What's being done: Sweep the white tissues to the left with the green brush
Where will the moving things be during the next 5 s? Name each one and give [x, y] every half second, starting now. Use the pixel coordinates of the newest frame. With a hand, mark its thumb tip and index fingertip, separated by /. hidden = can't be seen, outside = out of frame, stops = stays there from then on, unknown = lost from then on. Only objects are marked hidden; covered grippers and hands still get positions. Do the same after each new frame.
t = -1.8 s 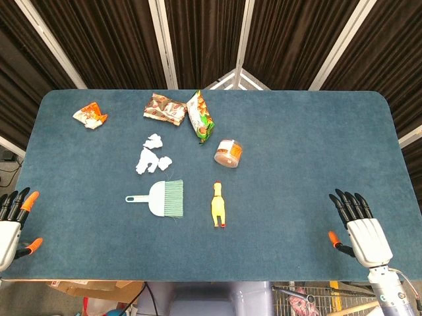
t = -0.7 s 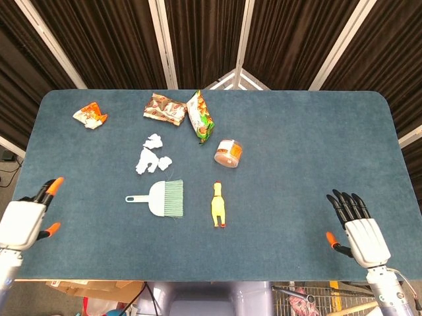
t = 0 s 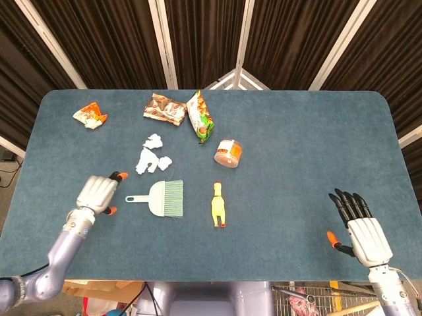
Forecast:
green hand brush: [162, 199] [162, 199] [162, 199] [162, 199] [163, 198] [163, 190] [163, 174] [170, 161] [161, 147] [158, 144] [153, 150]
left hand: [115, 209]/[127, 174] [128, 209]/[138, 180] [136, 209]/[145, 184] [139, 208]/[147, 185] [141, 208]/[148, 188] [142, 200]/[148, 181] [144, 178]/[150, 162] [153, 163]/[158, 146] [149, 149]/[155, 134] [146, 147]/[152, 133] [141, 154]/[146, 139]

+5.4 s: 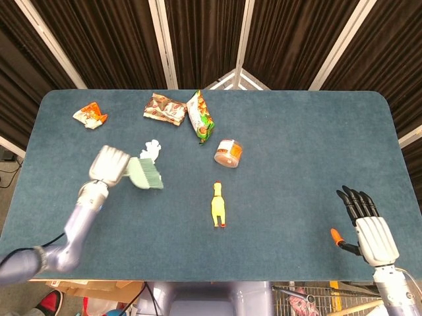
green hand brush: [139, 172] [120, 159] [151, 145] [149, 155] [119, 173] [109, 182] [138, 172] [119, 179] [74, 181] [113, 189] [145, 216]
crumpled white tissue: [153, 147] [161, 149] [161, 149] hidden [150, 163] [144, 171] hidden [135, 171] [118, 171] stops
large white tissue: [148, 160] [148, 164] [148, 165] [146, 168] [140, 174] [136, 176] [136, 176] hidden [113, 186] stops
small white tissue: hidden hidden [127, 171] [127, 171] [126, 172] [124, 172] [124, 172] hidden [110, 178] [110, 174] [110, 174]
left hand: [124, 176]/[129, 160] [101, 164]/[108, 146] [134, 150]/[140, 134] [132, 161]/[138, 145] [99, 181]/[104, 162] [86, 190]/[92, 169] [117, 179]/[123, 160] [98, 185]/[104, 169] [50, 187]/[55, 167] [84, 197]/[88, 177] [117, 223]/[127, 198]

